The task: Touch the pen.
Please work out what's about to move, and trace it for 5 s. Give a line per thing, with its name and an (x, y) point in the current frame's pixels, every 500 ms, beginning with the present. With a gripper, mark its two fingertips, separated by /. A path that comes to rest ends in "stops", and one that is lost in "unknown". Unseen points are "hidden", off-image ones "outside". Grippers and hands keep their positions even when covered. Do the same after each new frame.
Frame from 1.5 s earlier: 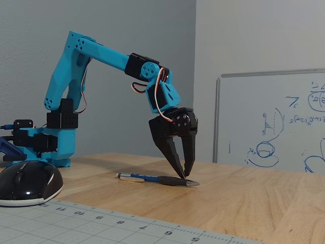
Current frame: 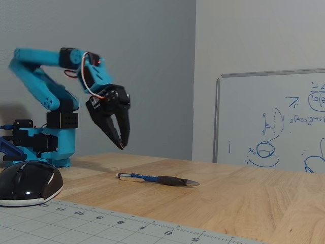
gripper: (125, 149)/(125, 149) (143, 167)/(144, 167) (152, 166)/(152, 166) (152, 168)/(152, 168) (148, 176)/(148, 176) (146, 179)/(146, 179) (146, 179)/(146, 179) (153, 173)/(153, 173) (152, 173)/(152, 173) (149, 176)/(150, 176) (149, 176)/(150, 176)

